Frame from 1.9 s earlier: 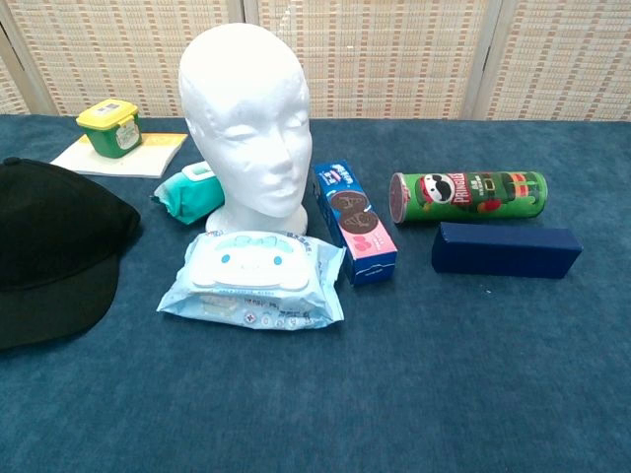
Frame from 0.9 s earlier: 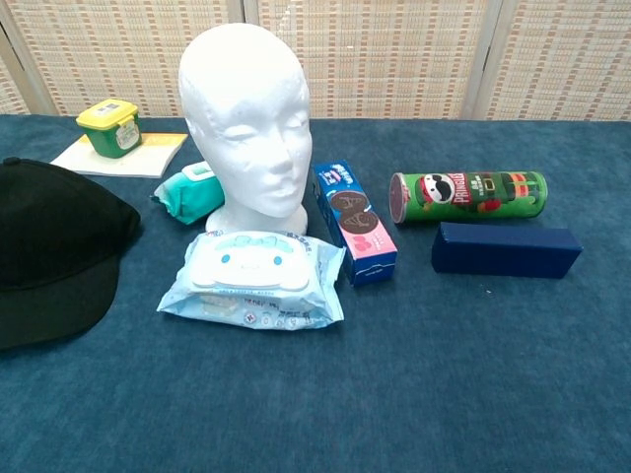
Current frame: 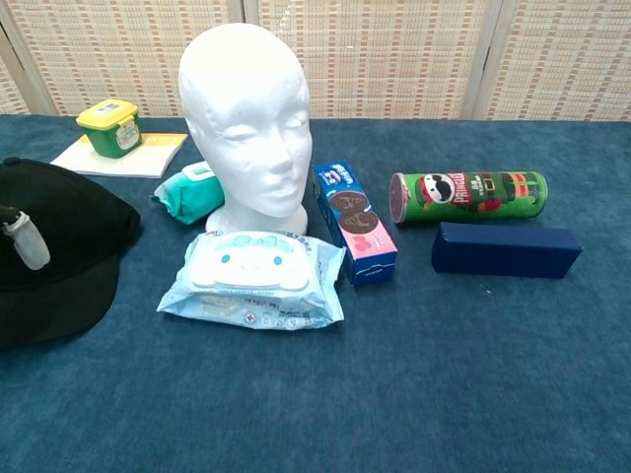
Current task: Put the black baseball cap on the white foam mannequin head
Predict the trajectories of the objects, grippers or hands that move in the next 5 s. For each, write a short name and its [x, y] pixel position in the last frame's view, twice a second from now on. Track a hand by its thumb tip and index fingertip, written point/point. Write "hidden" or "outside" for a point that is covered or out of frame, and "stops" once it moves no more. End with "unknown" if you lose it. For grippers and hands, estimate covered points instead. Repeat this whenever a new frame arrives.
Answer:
black baseball cap: [35, 248] [36, 244] [21, 222] [18, 218] [18, 218] [18, 218] [18, 218] [18, 218] [18, 218] [23, 211] [32, 198]
five-fingered robot hand: [0, 340]/[40, 266] [0, 330]/[39, 252] outside [0, 310]/[0, 220] [0, 303]/[10, 243] [0, 296]/[18, 254] [0, 294]/[17, 259] [0, 291]/[10, 264] [0, 289]/[5, 267] outside outside

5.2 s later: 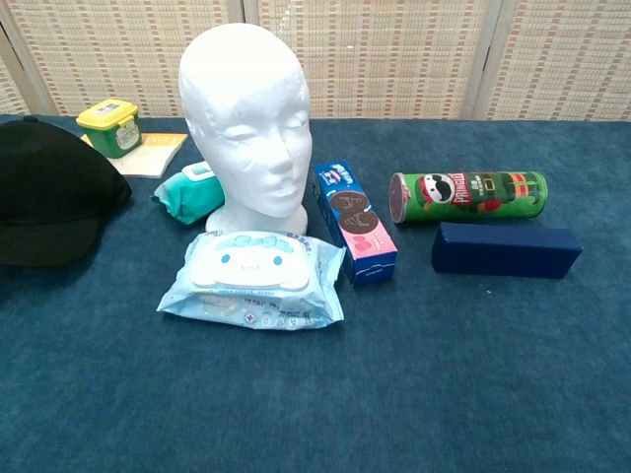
black baseball cap: [36, 191] [39, 178] [39, 172] [37, 161] [34, 152] [37, 146] [46, 141] [59, 112] [64, 70] [85, 23] [132, 3]

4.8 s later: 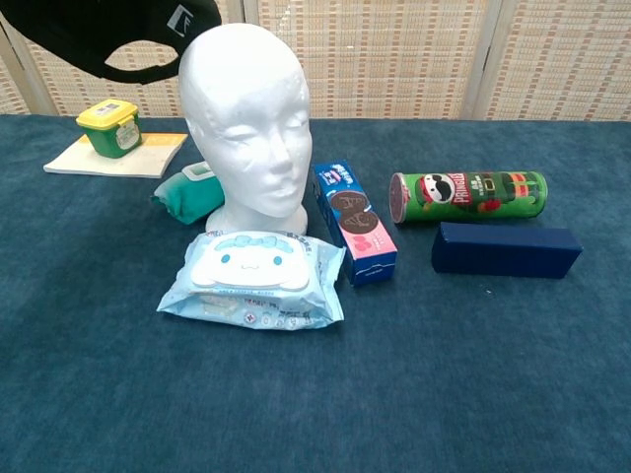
black baseball cap: [104, 3] [165, 2] [206, 8] [226, 29] [241, 64] [245, 85] [245, 101] stops
five-fingered robot hand: outside outside [137, 5]/[127, 1] [196, 40]/[186, 22] [221, 114]/[221, 85] [216, 158]/[249, 61] [197, 191]/[236, 39] [152, 199]/[185, 54] [56, 193]/[72, 51] outside outside

